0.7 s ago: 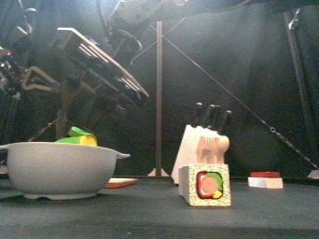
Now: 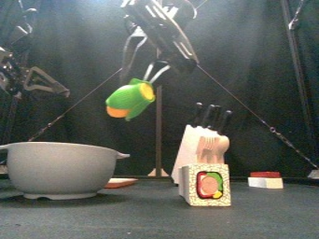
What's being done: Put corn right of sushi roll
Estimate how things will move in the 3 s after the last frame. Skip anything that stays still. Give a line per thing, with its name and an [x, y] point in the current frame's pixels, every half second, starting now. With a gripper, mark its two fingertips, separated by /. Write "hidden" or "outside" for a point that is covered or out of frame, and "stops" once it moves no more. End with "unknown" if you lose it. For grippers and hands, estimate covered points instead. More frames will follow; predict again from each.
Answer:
toy corn with green husk: [130, 100] [193, 89] [261, 99] [298, 131] [305, 153] [308, 169] [310, 179]
right gripper: [122, 85]/[141, 90] [183, 75]/[202, 78] [246, 86]/[266, 86] [277, 120]/[299, 118] [284, 142]/[308, 140] [287, 154]/[314, 153] [288, 159]/[317, 158]

